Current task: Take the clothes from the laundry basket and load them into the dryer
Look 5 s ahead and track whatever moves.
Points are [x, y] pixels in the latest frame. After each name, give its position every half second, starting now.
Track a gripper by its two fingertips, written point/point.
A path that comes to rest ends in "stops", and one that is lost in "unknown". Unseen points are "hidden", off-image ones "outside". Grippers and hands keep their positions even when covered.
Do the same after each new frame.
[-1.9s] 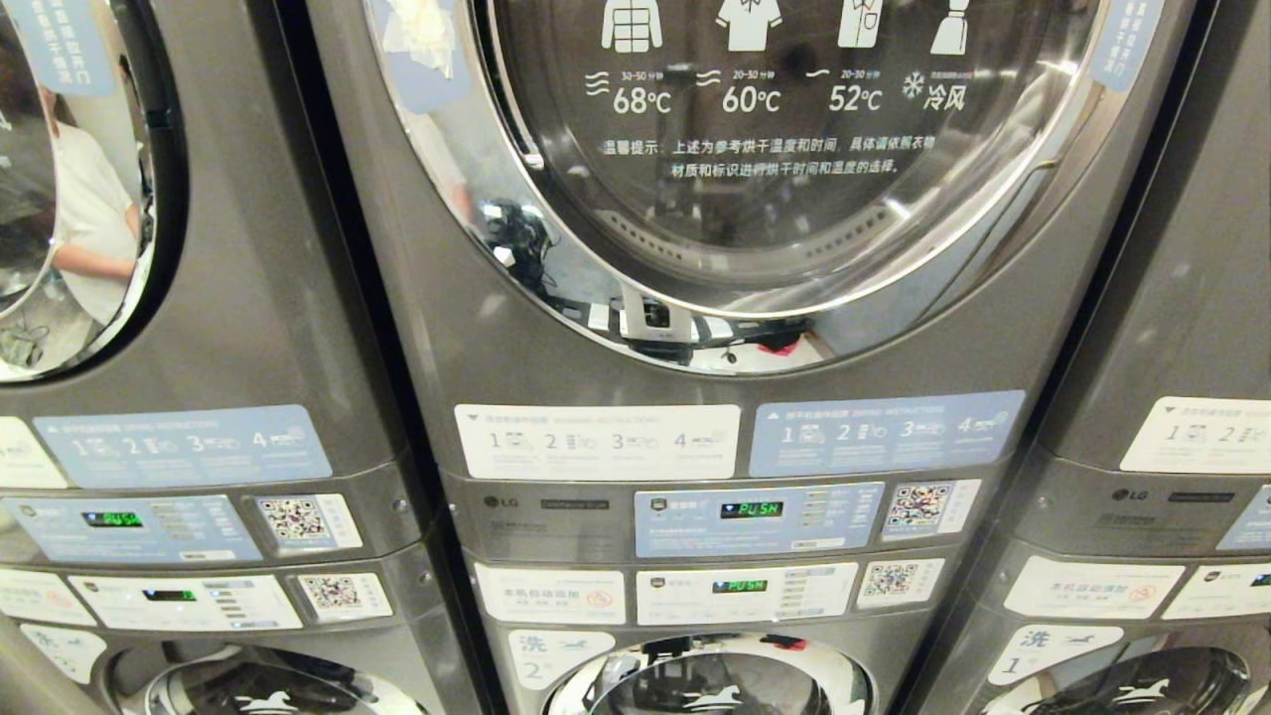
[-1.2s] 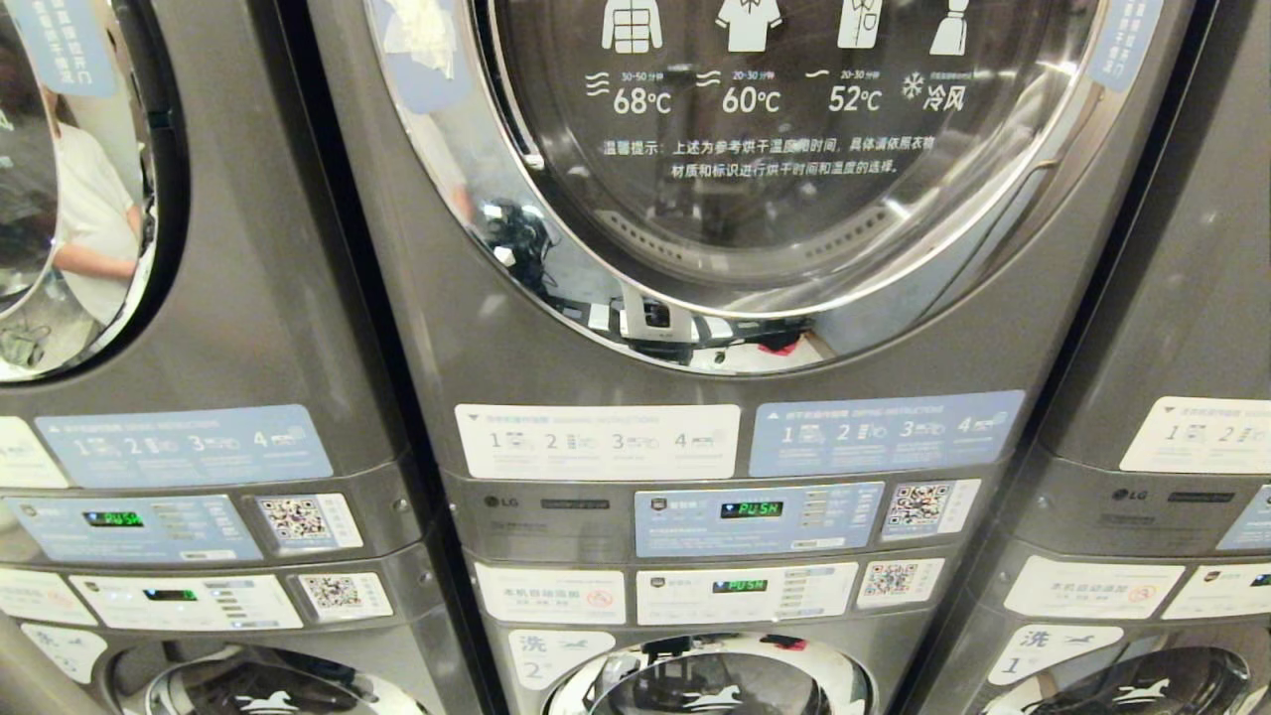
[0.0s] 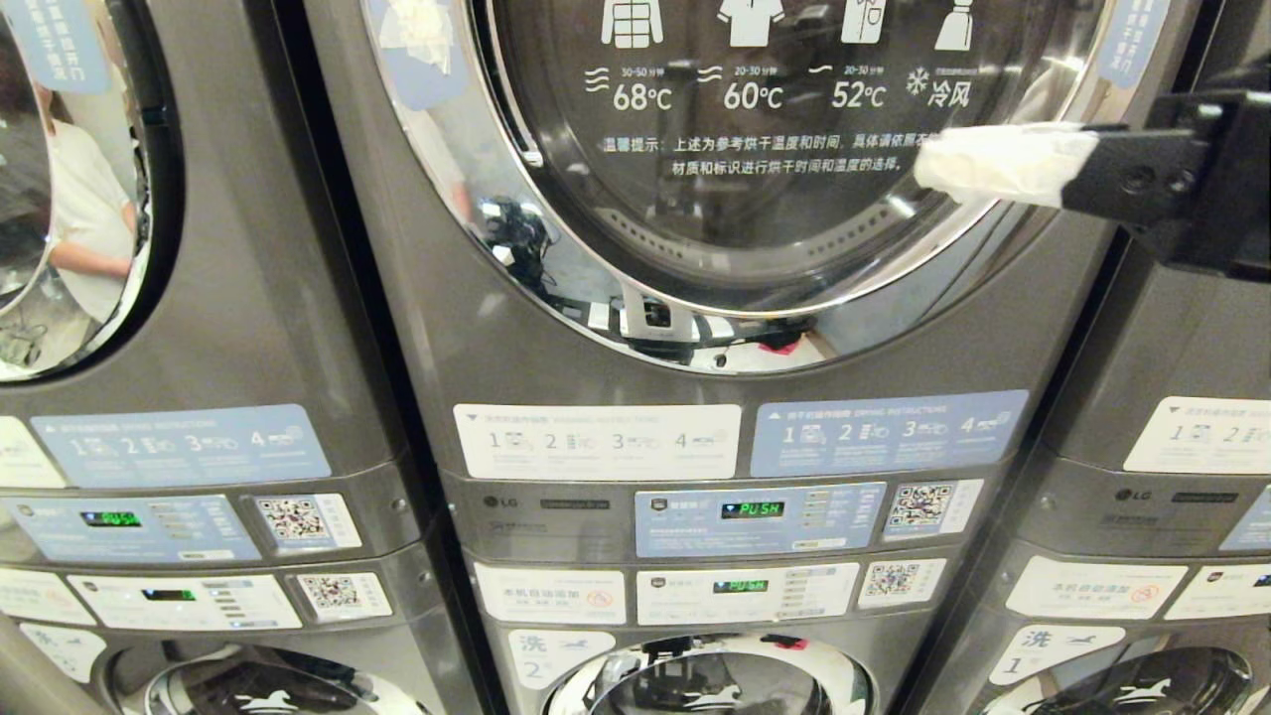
round chrome and glass dryer door: [770, 119] [770, 119] [770, 119] [770, 119] [770, 119] [770, 119] [770, 119] [767, 121] [756, 128] [732, 141] [706, 155]
right gripper: [916, 167]/[973, 147] [767, 133]/[842, 112] [618, 99]/[710, 77] [472, 66]/[583, 43] [419, 72]/[542, 51] [407, 116]/[528, 86] [402, 155]/[516, 119] [383, 181]/[507, 138] [357, 179]/[498, 134] [428, 218]/[525, 143] [513, 262]/[557, 154]

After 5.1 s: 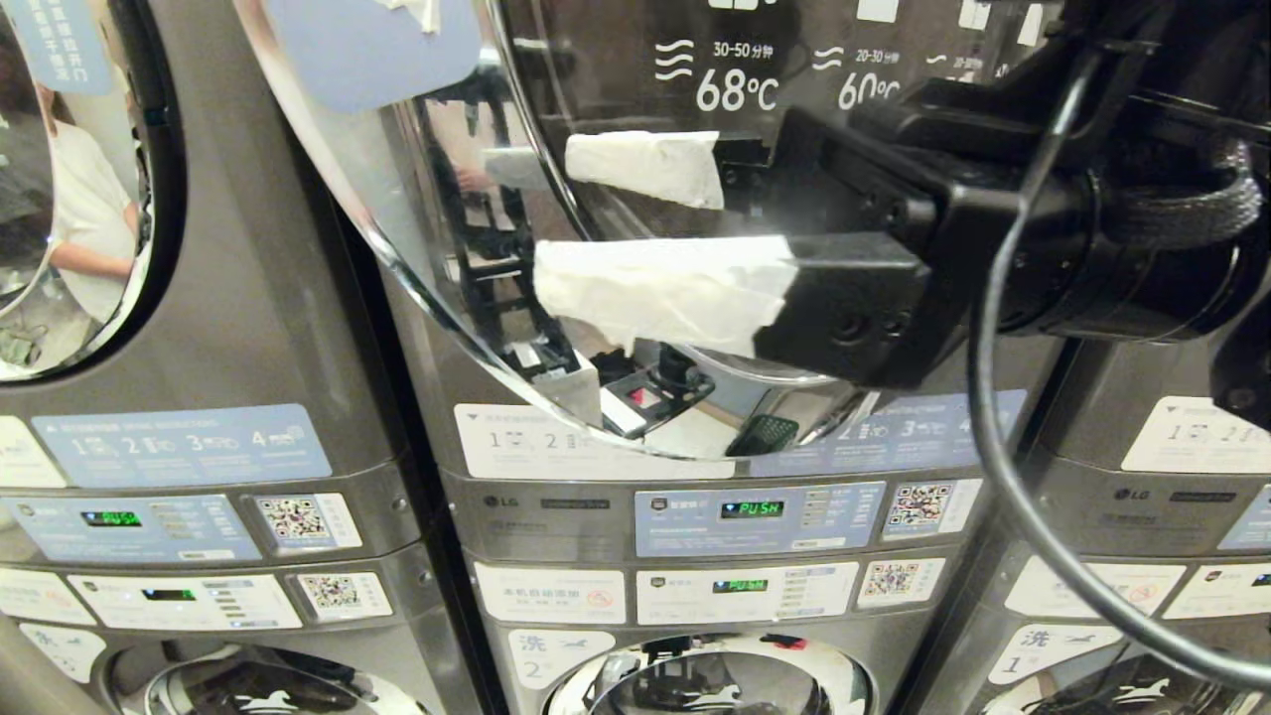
round chrome and glass dryer door: [699, 159] [692, 176] [693, 185] [692, 184] [692, 182] [691, 179] [691, 181] [691, 178] [691, 172] stops
right gripper: [536, 274]/[566, 157] [827, 442]/[683, 189] [1113, 604]/[781, 196] [1099, 652]/[753, 215] [1038, 683]/[705, 236] [977, 713]/[657, 257] [1169, 713]/[748, 310] [1118, 658]/[757, 273] [689, 486]/[620, 206] [696, 578]/[593, 239] [678, 368]/[641, 154]

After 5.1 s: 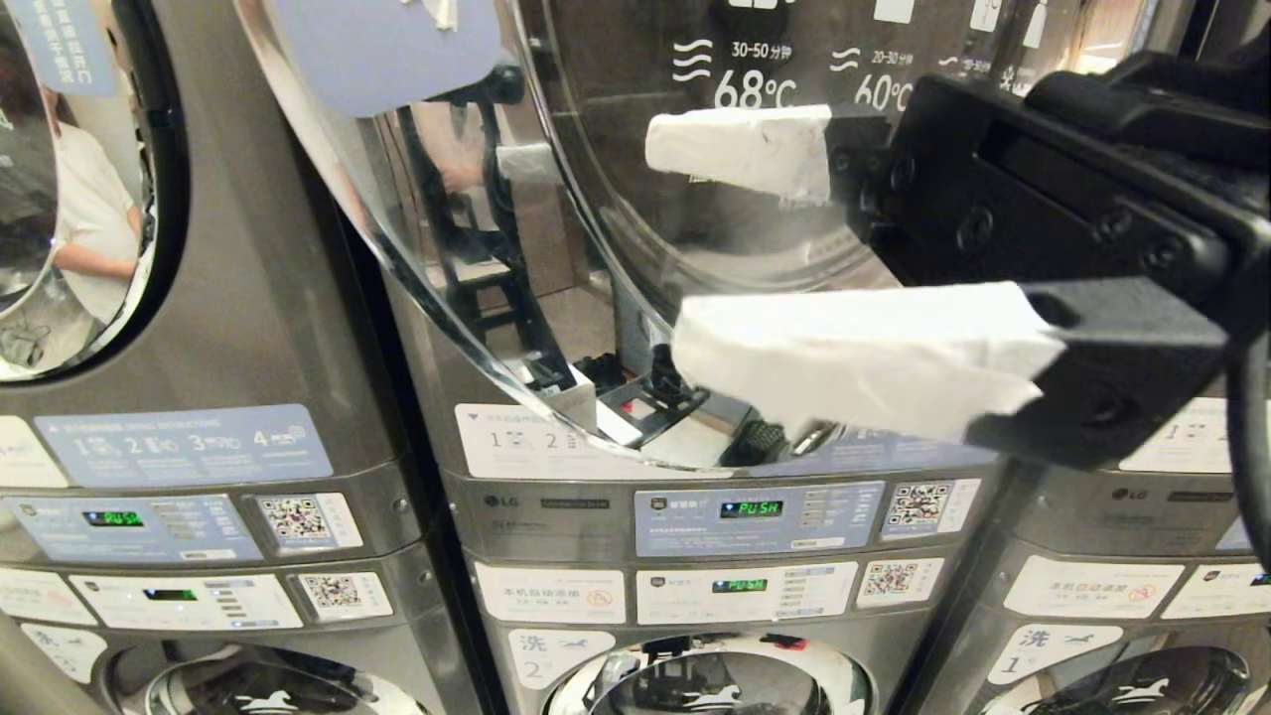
round chrome and glass dryer door: [695, 165] [696, 162] [695, 165] [692, 173] [713, 203] stops
right gripper: [675, 340]/[647, 143] [545, 251]/[587, 115] [510, 314]/[562, 148] [520, 406]/[565, 182] [775, 628]/[695, 224] [868, 538]/[729, 241] [1023, 355]/[882, 188] [1221, 368]/[1113, 274] [1156, 530]/[1231, 496] outside outside

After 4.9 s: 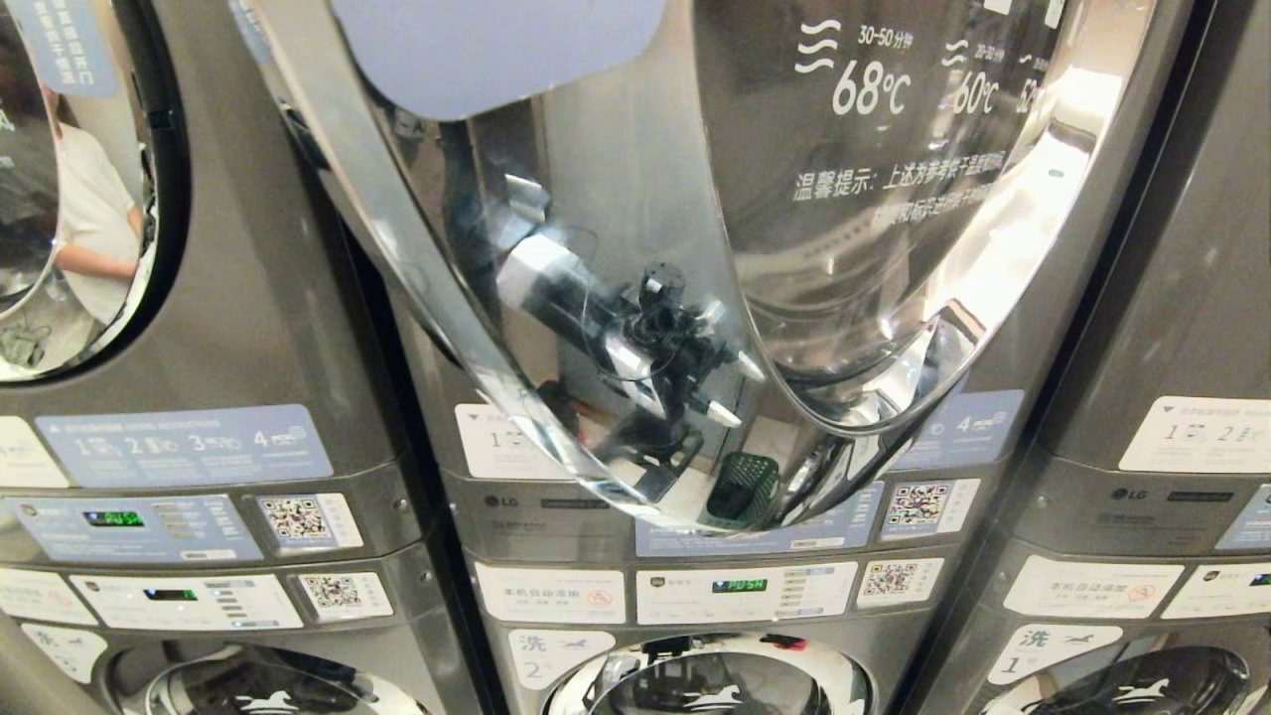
round chrome and glass dryer door: [707, 199] [707, 199] [707, 199] [715, 195] [737, 189] [735, 189] [652, 191] [455, 193] [360, 193] [320, 191] [318, 191]

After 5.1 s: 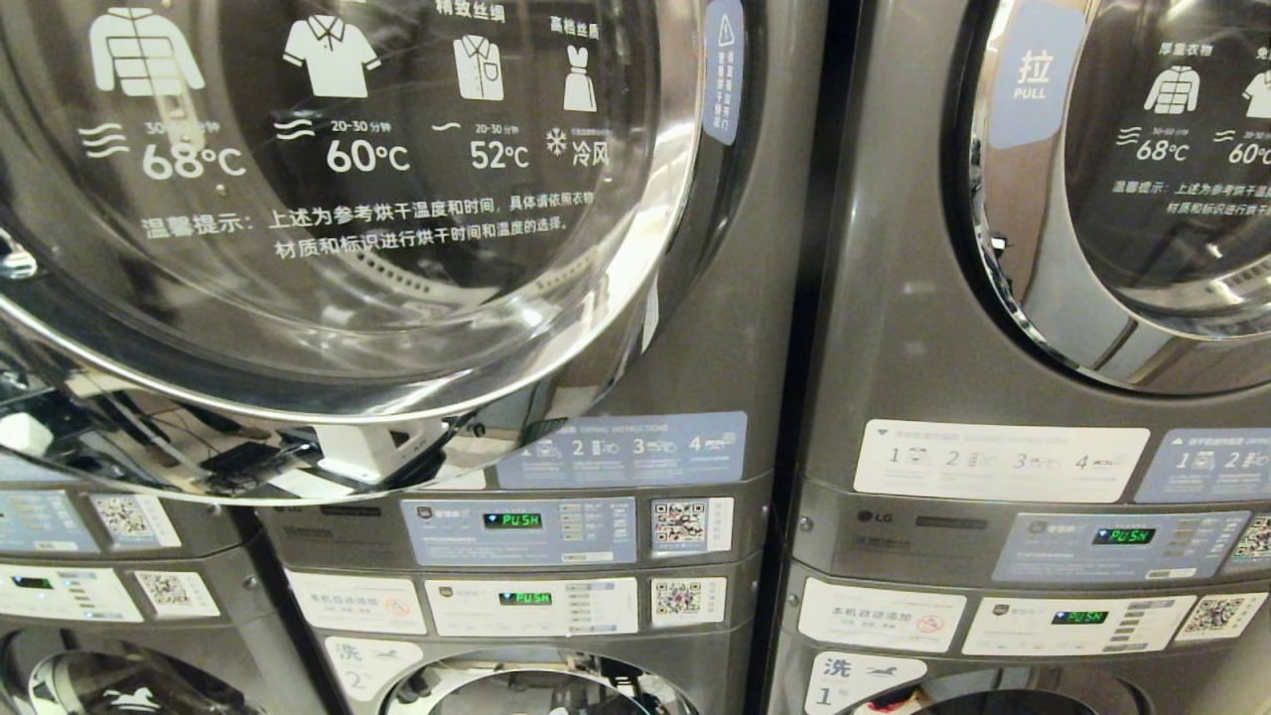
round chrome and glass dryer door: [318, 191] [316, 191] [314, 191] [314, 191] [314, 201] [314, 222] [315, 244] [317, 265] [319, 283] [323, 292] [324, 294]

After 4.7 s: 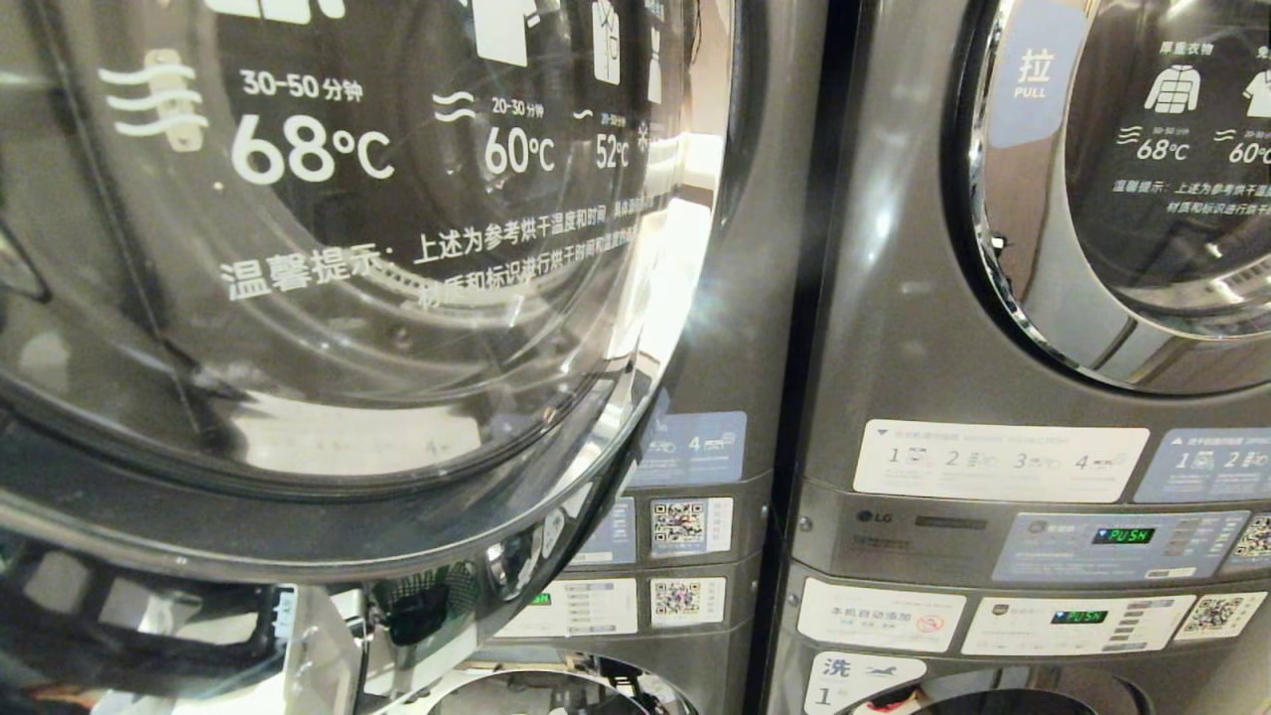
round chrome and glass dryer door: [324, 294] [324, 294] [324, 294] [324, 294] [325, 288] [340, 262] [375, 234] [424, 225] [428, 224] [440, 225] [475, 226]

